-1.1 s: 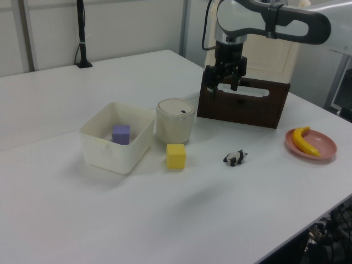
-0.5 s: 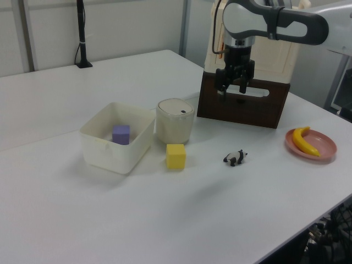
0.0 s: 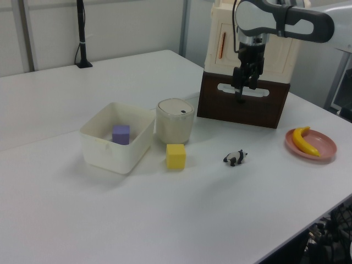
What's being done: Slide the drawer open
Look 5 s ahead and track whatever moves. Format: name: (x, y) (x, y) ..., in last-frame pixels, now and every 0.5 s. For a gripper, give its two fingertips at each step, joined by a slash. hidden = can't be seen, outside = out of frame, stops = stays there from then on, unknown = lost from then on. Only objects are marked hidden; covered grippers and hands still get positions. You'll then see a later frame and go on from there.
dark brown drawer with white handle: (245, 88) (245, 88) (245, 88) (245, 88) (245, 88) (245, 88) (245, 88) (245, 88) (245, 88) (246, 91) (247, 97)
gripper: (252, 89)/(239, 98) (252, 88)/(244, 100) (257, 85)/(252, 99) (253, 85)/(251, 100) (247, 90)/(245, 105) (244, 93)/(241, 106) (241, 91)/(238, 103) (240, 89)/(238, 96) (240, 92)/(239, 95) (240, 95)/(240, 98) (243, 105)/(242, 107)

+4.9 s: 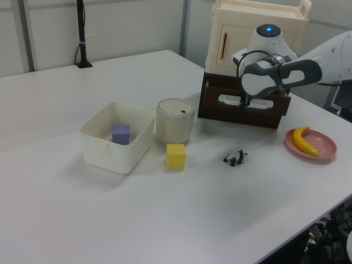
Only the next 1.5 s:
gripper: (243, 103)/(242, 105) (243, 105)/(242, 110) (245, 99)/(239, 115) (231, 111)/(215, 123)

